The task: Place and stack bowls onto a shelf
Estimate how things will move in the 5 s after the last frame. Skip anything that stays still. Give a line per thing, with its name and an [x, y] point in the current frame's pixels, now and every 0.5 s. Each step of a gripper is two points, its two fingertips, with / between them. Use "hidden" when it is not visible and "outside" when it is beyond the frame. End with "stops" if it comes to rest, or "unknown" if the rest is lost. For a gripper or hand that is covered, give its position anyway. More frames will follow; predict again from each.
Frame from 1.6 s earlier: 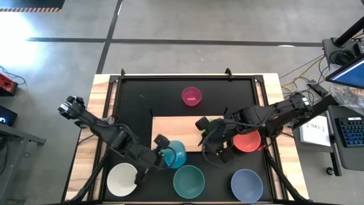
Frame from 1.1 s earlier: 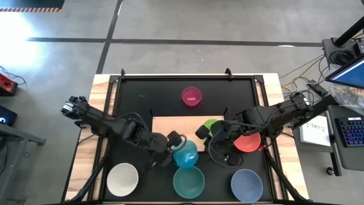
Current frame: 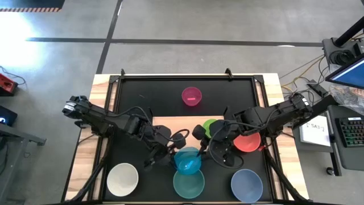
translucent blue small bowl: [188, 161] [191, 160] [193, 160] [195, 155] [195, 138] [204, 119] [211, 122] [213, 127] [213, 129] [214, 132] [214, 132]
left gripper: [178, 154]/[176, 157] [182, 156]/[179, 160] [185, 157]/[182, 164] [190, 154]/[183, 161] [189, 136]/[184, 142] [179, 125]/[176, 132] [173, 122]/[169, 130] stops
right gripper: [197, 156]/[205, 161] [201, 156]/[206, 159] [204, 155]/[206, 157] [205, 151]/[207, 153] [204, 135]/[205, 137] [210, 117]/[212, 120] [217, 121]/[219, 123] [219, 126]/[221, 128] [220, 128]/[222, 131] [221, 131]/[223, 133] [221, 131]/[223, 134]

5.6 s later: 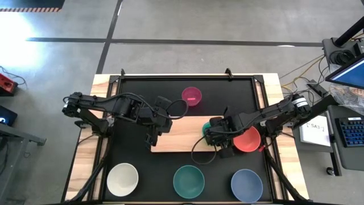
translucent magenta small bowl: [192, 96] [192, 96] [192, 96] [192, 96] [192, 96] [192, 96] [192, 96] [192, 96] [192, 97] [195, 96] [201, 106]
left gripper: [172, 122]/[168, 130] [172, 122]/[168, 130] [172, 122]/[168, 130] [170, 122]/[166, 130] [162, 120]/[159, 128] [148, 117]/[145, 126] [141, 116]/[138, 126] stops
right gripper: [220, 132]/[222, 134] [217, 130]/[224, 135] [217, 129]/[224, 134] [207, 110]/[213, 115] [198, 100]/[205, 104] [195, 99]/[202, 102] [196, 97]/[203, 101] [198, 97]/[203, 100] [200, 98]/[202, 100] [202, 97]/[205, 99] [208, 106]/[210, 108]

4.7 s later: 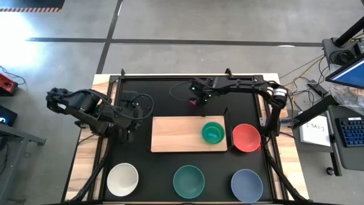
translucent blue small bowl: [213, 133] [213, 133] [213, 133] hidden hidden hidden [213, 133] [213, 133] [213, 133] [218, 135] [221, 137]
translucent magenta small bowl: [197, 95] [204, 113] [211, 128] [212, 130] [212, 131] [212, 131] [213, 130] [213, 131] [213, 131] [218, 134] [221, 136]
wooden shelf with black legs: [189, 134] [189, 134] [189, 134] [189, 134] [189, 134] [189, 134] [189, 134] [189, 134] [189, 134] [193, 136] [196, 138]
left gripper: [140, 117]/[137, 126] [140, 117]/[138, 126] [143, 119]/[140, 129] [143, 119]/[140, 129] [143, 119]/[140, 129] [143, 119]/[140, 129] [144, 120]/[141, 130] [147, 122]/[144, 132] [150, 124]/[147, 134] [152, 128]/[149, 139] [153, 130]/[150, 141]
right gripper: [204, 96]/[206, 97] [211, 113]/[213, 114] [218, 128]/[221, 129] [219, 130]/[221, 131] [220, 131]/[222, 132] [219, 131]/[223, 132] [218, 130]/[224, 133] [218, 130]/[224, 134] [218, 130]/[225, 134] [224, 136]/[232, 138] [232, 142]/[241, 142]

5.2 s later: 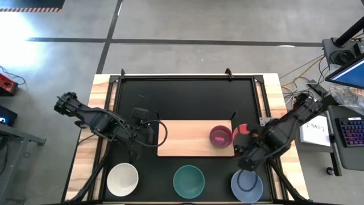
translucent blue small bowl: [221, 137] [221, 137] [217, 136] [214, 136] stops
translucent magenta small bowl: [221, 137] [221, 137] [217, 136] [214, 136] stops
red bowl: [246, 138] [246, 138] [246, 138] [246, 138] [246, 138] [246, 138] [247, 137] [248, 136] [249, 130] [244, 116] [230, 113]
wooden shelf with black legs: [196, 138] [196, 138] [192, 137] [189, 136] stops
left gripper: [154, 130]/[150, 141] [153, 130]/[150, 141] [148, 128]/[146, 139] [145, 126]/[143, 138] [145, 127]/[142, 138] [144, 127]/[142, 138] [144, 127]/[142, 138] [144, 127]/[142, 138] [144, 127]/[142, 138] [146, 126]/[143, 138] [150, 126]/[147, 137]
right gripper: [235, 144]/[245, 143] [237, 143]/[246, 143] [233, 143]/[242, 142] [231, 142]/[240, 141] [233, 141]/[241, 141] [233, 142]/[241, 142] [234, 143]/[239, 142] [236, 142]/[239, 141] [239, 138]/[241, 137] [240, 127]/[242, 126] [234, 124]/[236, 122]

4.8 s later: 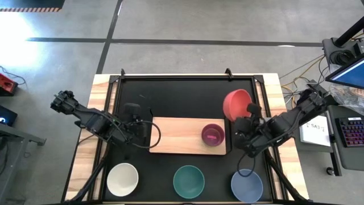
red bowl: [238, 105] [219, 125] [201, 144] [191, 154] [185, 157] [180, 161] [178, 159] [176, 155] [174, 150] stops
left gripper: [148, 125]/[145, 137] [154, 127]/[150, 137] [159, 128]/[156, 137] [167, 143]/[163, 150] [172, 145]/[169, 152] [171, 154]/[166, 160] [169, 156]/[165, 161] [167, 156]/[164, 159] [166, 155]/[163, 158] [166, 157]/[163, 159] [164, 158]/[162, 159]
right gripper: [239, 118]/[242, 116] [226, 134]/[227, 131] [214, 149]/[212, 147] [207, 158]/[205, 155] [202, 161]/[200, 158] [197, 165]/[195, 163] [194, 162]/[193, 160] [192, 157]/[190, 155] [189, 153]/[188, 150] [190, 154]/[188, 150] [192, 154]/[187, 147]

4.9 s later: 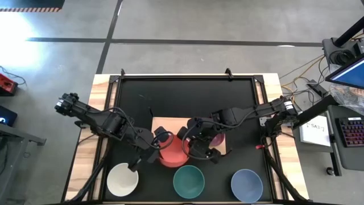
red bowl: [174, 151] [176, 146] [178, 139] [177, 134] [175, 130] [174, 129] [173, 132] stops
left gripper: [163, 158]/[161, 159] [166, 155]/[164, 157] [168, 147]/[166, 149] [169, 143]/[167, 145] [170, 139]/[168, 142] [170, 138]/[168, 141] [169, 141]/[167, 144] [170, 141]/[168, 145] [173, 140]/[169, 147] [175, 146]/[170, 155] [170, 161]/[163, 170]
right gripper: [192, 155]/[187, 148] [194, 151]/[187, 145] [205, 140]/[196, 135] [208, 139]/[200, 133] [211, 138]/[204, 131] [213, 137]/[206, 129] [214, 137]/[207, 129] [217, 144]/[211, 135] [226, 161]/[220, 152] [229, 173]/[222, 164] [228, 182]/[220, 174]

